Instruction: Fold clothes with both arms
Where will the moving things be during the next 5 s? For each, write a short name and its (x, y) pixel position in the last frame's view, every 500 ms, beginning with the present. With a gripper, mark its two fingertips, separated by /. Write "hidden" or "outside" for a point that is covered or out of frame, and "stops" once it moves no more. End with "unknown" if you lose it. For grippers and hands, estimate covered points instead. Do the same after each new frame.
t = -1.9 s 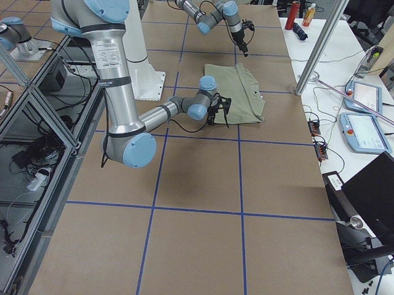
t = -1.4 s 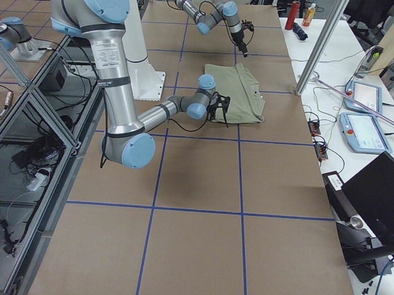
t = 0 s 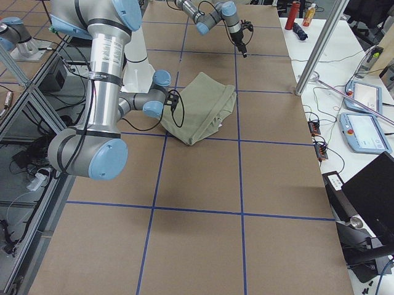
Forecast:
olive green shirt: (199, 108) (194, 109) (189, 110) (188, 111) (188, 111) (188, 111) (189, 110) (190, 110) (191, 109) (202, 105) (216, 99)
robot's left gripper: (240, 52)/(245, 57) (239, 53)/(243, 58) (227, 61)/(231, 66) (202, 69)/(207, 74) (193, 74)/(199, 79) (197, 75)/(202, 79) (199, 76)/(203, 80) (200, 78)/(201, 79) (206, 77)/(207, 77) (226, 71)/(227, 72) (248, 68)/(248, 68)
robot's right gripper: (156, 112)/(155, 113) (140, 106)/(138, 111) (166, 95)/(160, 108) (188, 90)/(181, 104) (189, 89)/(183, 104) (190, 90)/(183, 104) (190, 91)/(183, 105) (190, 91)/(183, 105) (191, 91)/(184, 105) (192, 93)/(185, 107) (194, 91)/(187, 105)

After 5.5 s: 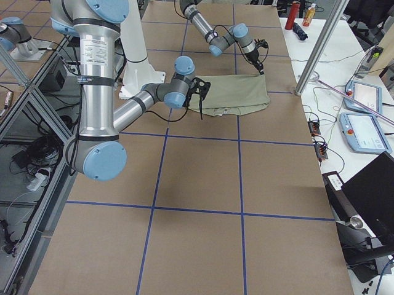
robot's left gripper: (261, 74)/(262, 74) (265, 74)/(267, 76) (266, 66)/(270, 71) (251, 51)/(254, 56) (235, 42)/(237, 46) (232, 42)/(234, 46) (232, 42)/(234, 46) stops
robot's right gripper: (195, 91)/(188, 105) (196, 90)/(189, 104) (199, 93)/(194, 107) (198, 96)/(197, 109) (195, 90)/(196, 101) (194, 90)/(195, 101) (193, 96)/(194, 105) (192, 97)/(195, 106) (192, 101)/(195, 109) (192, 103)/(194, 111) (191, 105)/(194, 113)

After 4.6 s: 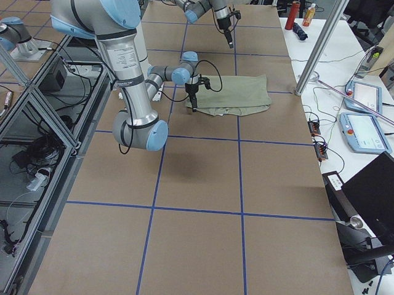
robot's right gripper: (192, 103)/(194, 112) (191, 106)/(194, 114) (192, 109)/(194, 117) (194, 109)/(197, 118) (202, 100)/(205, 110) (206, 101)/(209, 109) (206, 104)/(209, 112) (206, 107)/(210, 115) (209, 114)/(213, 122) (213, 109)/(217, 118) (218, 105)/(222, 114)

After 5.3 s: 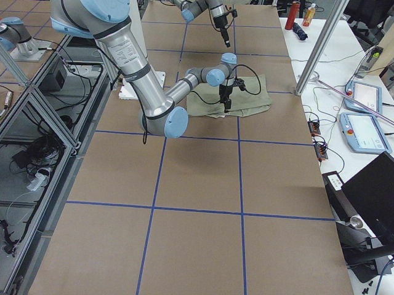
robot's right gripper: (221, 104)/(226, 113) (222, 105)/(226, 114) (222, 108)/(227, 117) (222, 110)/(227, 119) (226, 110)/(230, 119) (228, 115)/(232, 124) (233, 113)/(238, 122) (239, 102)/(244, 111) (239, 104)/(244, 113) (239, 106)/(244, 115) (243, 109)/(248, 118)

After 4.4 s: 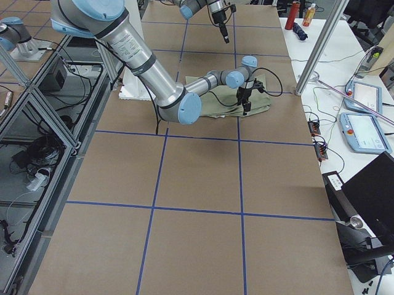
robot's right gripper: (239, 106)/(244, 115) (241, 108)/(247, 117) (247, 113)/(252, 121) (252, 109)/(258, 118) (258, 97)/(264, 106) (259, 96)/(266, 103) (260, 99)/(266, 106) (261, 102)/(267, 109) (265, 104)/(271, 110) (271, 109)/(277, 116) (266, 99)/(273, 108)

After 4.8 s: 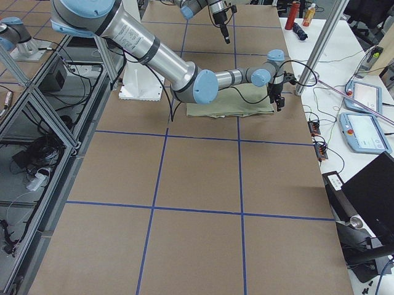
robot's left gripper: (227, 42)/(228, 44) (220, 46)/(223, 47) (197, 65)/(201, 67) (190, 72)/(195, 77) (191, 75)/(195, 79) (191, 75)/(194, 79) stops
robot's right gripper: (272, 104)/(278, 111) (254, 98)/(261, 108) (224, 99)/(226, 111) (212, 98)/(213, 111) stops

